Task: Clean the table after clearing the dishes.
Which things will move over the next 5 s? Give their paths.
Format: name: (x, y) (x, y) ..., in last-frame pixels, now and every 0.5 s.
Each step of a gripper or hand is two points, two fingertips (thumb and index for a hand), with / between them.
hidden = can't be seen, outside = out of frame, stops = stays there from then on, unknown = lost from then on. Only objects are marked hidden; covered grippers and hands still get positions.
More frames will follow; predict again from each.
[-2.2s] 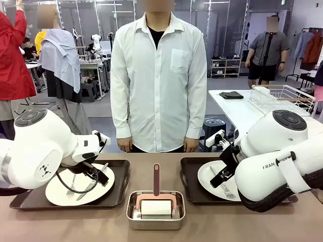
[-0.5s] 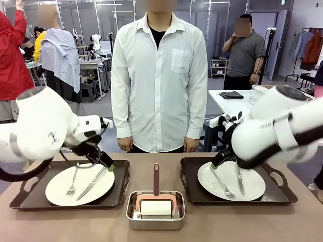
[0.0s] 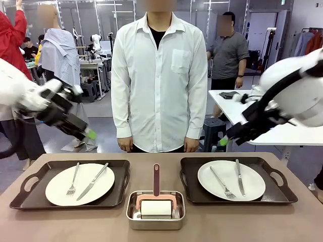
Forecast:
dark brown tray: (236, 181) (236, 181) (236, 181) (236, 181) (236, 181) (235, 179) (235, 166) (237, 142) (241, 116) (241, 110) (242, 106)
white plate: (231, 180) (231, 180) (231, 180) (231, 180) (231, 180) (230, 179) (232, 164) (237, 140) (241, 115) (239, 108) (240, 106)
silver fork: (223, 183) (223, 183) (223, 183) (223, 183) (222, 183) (222, 182) (227, 167) (235, 143) (240, 117) (239, 111) hidden
silver knife: (240, 178) (240, 178) (240, 178) (240, 178) (240, 178) (239, 176) (237, 161) (238, 138) (241, 115) (240, 110) hidden
hand on the left: (132, 149)/(129, 152) (132, 149)/(129, 152) (134, 149)/(131, 152) (149, 149)/(147, 153) (169, 152)/(168, 158) (181, 168)/(177, 174) (193, 163)/(189, 169) (212, 147)/(209, 152) (237, 123)/(234, 127) (245, 114)/(242, 118) (243, 110)/(241, 113)
hand on the right: (185, 149)/(188, 152) (185, 150)/(189, 153) (187, 150)/(191, 153) (220, 151)/(226, 154) (258, 154)/(267, 157) (253, 157)/(261, 158) (237, 142)/(244, 143) (227, 121)/(231, 123) (225, 104)/(228, 106) outside outside
robot's left gripper: (89, 134)/(81, 136) (24, 122)/(24, 137) outside outside stops
robot's right gripper: (240, 143)/(226, 141) (301, 148)/(295, 130) outside outside outside outside outside outside outside (312, 147)/(304, 129) (232, 130)/(220, 122)

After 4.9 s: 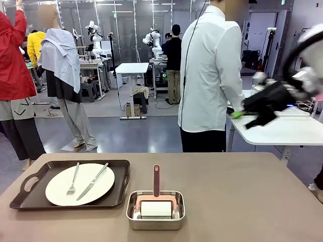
silver fork: hidden hidden (239, 107) (239, 107) (239, 106) (239, 104) hidden hidden (236, 76) (245, 77) (263, 82)
hand on the left: (243, 110)/(241, 113) outside (244, 106)/(241, 110) (243, 105)/(240, 107) (243, 104)/(239, 106) (244, 100)/(240, 102) outside (235, 75)/(236, 77) (234, 74)/(233, 79) (245, 74)/(246, 77) (265, 75)/(264, 79)
robot's right gripper: (247, 128)/(235, 116) (196, 148)/(184, 147) (194, 149)/(183, 150) (195, 149)/(183, 149) (173, 150)/(167, 153) (161, 157)/(159, 158) (156, 168)/(155, 168) (156, 177)/(155, 177) (157, 181)/(157, 180) stops

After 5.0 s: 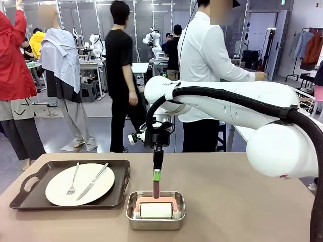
silver knife: hidden hidden (240, 106) (240, 105) (236, 86) (238, 79) (237, 78) (236, 77) (250, 76) (262, 84) (264, 90)
pink lint roller: (156, 198) (161, 182) (171, 156) (202, 177) (206, 184) (206, 184) (205, 180) (205, 179) (220, 180) (248, 180) (266, 175)
dark grey cloth: hidden hidden hidden hidden (237, 83) (240, 81) (239, 81) (237, 79) (231, 79) (226, 83) (228, 85)
hand on the left: (265, 75)/(264, 79) (258, 87)/(255, 91) (246, 102)/(240, 106) (239, 104)/(234, 107) (239, 82)/(236, 88) (238, 76)/(236, 81) (235, 76)/(234, 81) (233, 75)/(233, 82) (250, 72)/(250, 79) (264, 79)/(263, 84) (262, 89)/(260, 94)
robot's right gripper: (157, 182)/(157, 181) (157, 172)/(156, 172) (179, 142)/(177, 141) (215, 169)/(212, 166) (220, 177)/(217, 173) (220, 177)/(217, 173) (217, 173)/(215, 169) (217, 177)/(215, 173) (228, 178)/(226, 174) (262, 176)/(259, 172) (284, 171)/(280, 169)

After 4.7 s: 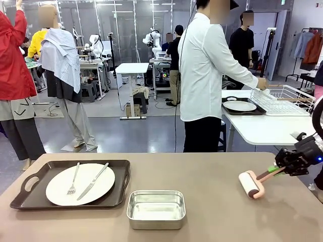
white plate: (240, 106) (239, 105) (239, 104) (239, 102) (241, 95) (244, 91) (243, 89) hidden hidden (289, 78) (288, 87)
pink lint roller: (260, 180) (270, 172) (281, 165) (289, 160) (290, 163) (290, 163) (289, 163) (247, 143) (189, 140) (169, 158) (168, 159)
dark grey cloth: (226, 84) (229, 85) (233, 85) (236, 85) (239, 84) (243, 85) (243, 80) hidden hidden hidden hidden
hand on the left: (266, 84)/(264, 89) (259, 92)/(257, 97) (253, 99)/(250, 104) (247, 102)/(244, 107) (245, 93)/(243, 97) (245, 89)/(245, 93) (243, 86)/(247, 91) (245, 78)/(246, 83) outside (292, 70)/(297, 68) (293, 75)/(296, 77)
robot's right gripper: (273, 174)/(269, 171) (290, 170)/(286, 167) (301, 161)/(296, 158) (301, 149)/(296, 147) (301, 153)/(296, 151) (301, 153)/(296, 151) (301, 153)/(296, 151) (265, 131)/(261, 130) (194, 123)/(192, 125) (168, 146)/(167, 149) (172, 142)/(171, 145)

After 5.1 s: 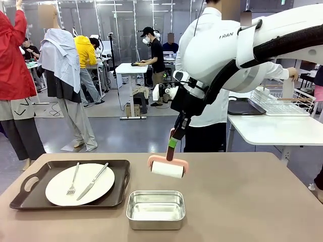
pink lint roller: (169, 158) (162, 169) (160, 185) (159, 191) (159, 194) stops
hand on the left: (294, 76)/(296, 80) (292, 89)/(294, 94) (259, 113)/(255, 117) (218, 126)/(213, 129) (220, 124)/(214, 127) (211, 128)/(205, 130) (206, 128)/(201, 130) outside (130, 135)/(127, 138) (128, 139)/(126, 143) (137, 148)/(134, 151)
hand on the right: outside outside outside outside outside outside outside outside (183, 137)/(184, 142) (185, 144)/(187, 148) (190, 150)/(193, 153)
robot's right gripper: (172, 142)/(171, 145) (164, 153)/(164, 156) (159, 172)/(158, 175) (158, 178)/(157, 181) (158, 179)/(157, 182) (158, 175)/(156, 186) (159, 169)/(156, 182) (160, 165)/(157, 179) (160, 165)/(157, 179) (160, 165)/(157, 179) (174, 139)/(167, 142)

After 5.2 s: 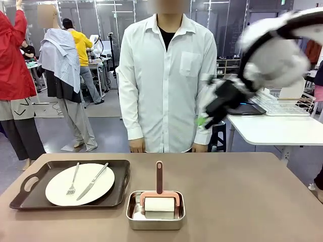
dark brown tray: (74, 185) (74, 185) (74, 185) (74, 185) (79, 182) (105, 166) (163, 141) (208, 116) (231, 102) (240, 102) (241, 104)
white plate: (80, 185) (80, 185) (80, 185) (80, 185) (84, 182) (109, 166) (164, 139) (208, 114) (229, 100) (237, 100) (239, 103)
silver fork: (74, 180) (74, 180) (74, 180) (74, 180) (77, 177) (102, 163) (157, 138) (203, 115) (222, 102) hidden hidden
silver knife: (92, 182) (92, 182) (92, 182) (92, 182) (95, 179) (118, 164) (169, 136) (209, 112) (229, 98) (237, 99) (240, 103)
hand on the left: (143, 151)/(140, 154) (122, 151)/(119, 154) (93, 147)/(88, 150) (52, 152)/(45, 158) (42, 165)/(33, 169) (67, 161)/(60, 164) (130, 141)/(125, 147) (195, 121)/(191, 128) (236, 108)/(232, 114) (248, 105)/(244, 110) (249, 106)/(245, 111)
hand on the right: (193, 151)/(196, 154) (181, 151)/(185, 154) (173, 146)/(176, 150) (148, 152)/(151, 161) (132, 159)/(136, 166) (143, 147)/(148, 151) (176, 122)/(181, 126) (199, 102)/(203, 104) (205, 93)/(208, 94) outside outside
robot's left gripper: outside outside outside outside outside outside outside outside outside (71, 115)/(60, 124) (111, 152)/(101, 150)
robot's right gripper: (204, 129)/(197, 124) (292, 150)/(293, 130) outside stops

